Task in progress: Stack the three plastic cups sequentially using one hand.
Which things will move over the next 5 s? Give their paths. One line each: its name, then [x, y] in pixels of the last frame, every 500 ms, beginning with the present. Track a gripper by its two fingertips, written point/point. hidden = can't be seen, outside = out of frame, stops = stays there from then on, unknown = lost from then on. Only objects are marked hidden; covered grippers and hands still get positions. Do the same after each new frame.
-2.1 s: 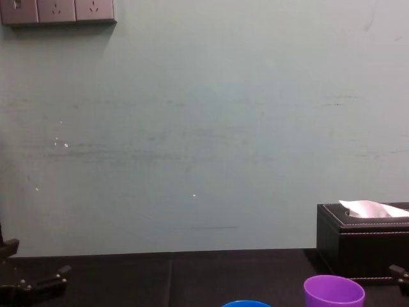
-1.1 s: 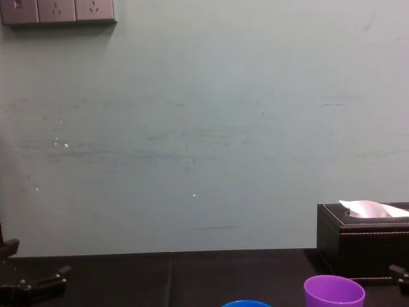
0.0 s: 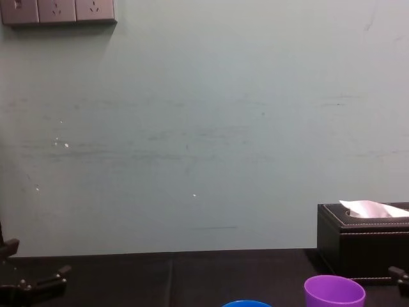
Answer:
right gripper: [391, 272]/[408, 251] [388, 262]/[408, 239] [401, 250]/[408, 228] outside outside outside outside outside outside outside outside

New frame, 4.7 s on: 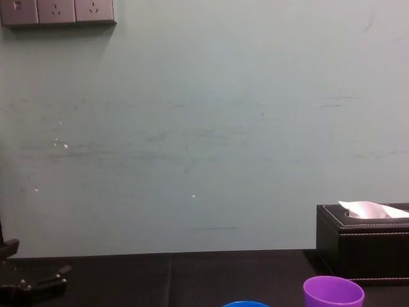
lime green plastic cup: hidden hidden hidden hidden hidden hidden hidden hidden [371, 301] [348, 251] [296, 238]
right gripper: outside outside outside outside outside outside outside outside outside [310, 237]/[366, 207] [264, 235]/[317, 208]

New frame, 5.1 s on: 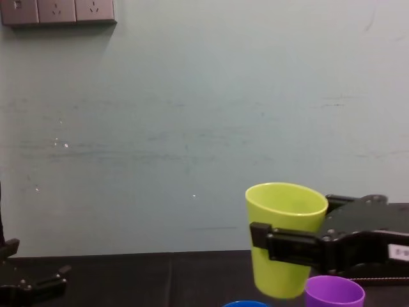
lime green plastic cup: [285, 237] [261, 252] [251, 260] [248, 264] [248, 269] [248, 274] [247, 281] [248, 286] [248, 287] [248, 297] [248, 305]
right gripper: [253, 234]/[305, 208] [231, 249]/[279, 223] [222, 257]/[268, 230] [219, 262]/[265, 234] [218, 268]/[265, 239] [218, 274]/[265, 246] [218, 284]/[264, 255] [219, 291]/[264, 262] [218, 293]/[265, 262] [215, 295]/[267, 262] [232, 291]/[285, 257]

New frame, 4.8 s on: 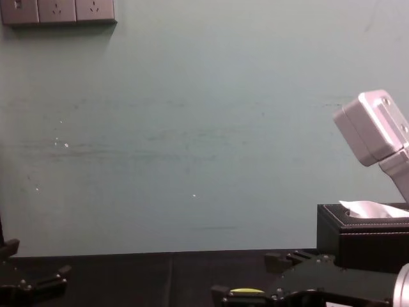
right gripper: [214, 297]/[268, 262] [259, 282]/[311, 250] [303, 267]/[354, 239] [338, 291]/[389, 261] [345, 305]/[395, 298] outside [336, 306]/[386, 306] [331, 306]/[381, 305] [322, 306]/[372, 303] [312, 306]/[362, 301] [303, 306]/[352, 298]

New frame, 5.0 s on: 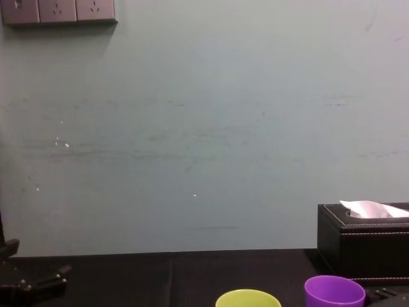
purple plastic cup: [334, 299] [334, 299] [332, 299] [330, 299] [332, 284] [335, 267] [315, 248] [279, 228] [255, 242] [250, 254] [249, 264]
right gripper: [303, 306]/[352, 298] [303, 306]/[348, 299] [305, 306]/[345, 300] [306, 306]/[342, 301] [311, 288]/[346, 278] [317, 265]/[352, 248] [297, 243]/[333, 225] [261, 223]/[298, 206] [236, 236]/[275, 218] [231, 249]/[269, 229] [229, 261]/[267, 240]

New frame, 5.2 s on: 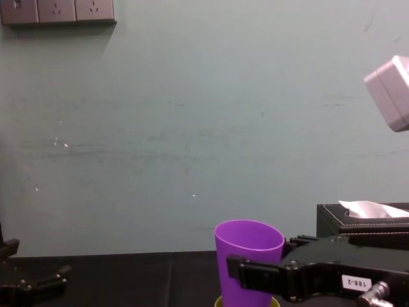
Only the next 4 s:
purple plastic cup: [249, 269] [249, 279] [249, 285] [248, 293] [247, 301] stops
right gripper: [229, 265]/[267, 245] [230, 279]/[267, 257] [231, 288]/[268, 265] [228, 291]/[273, 264] [230, 287]/[283, 258] [242, 274]/[293, 248] [297, 281]/[346, 253] [333, 290]/[381, 261] [337, 296]/[386, 267]

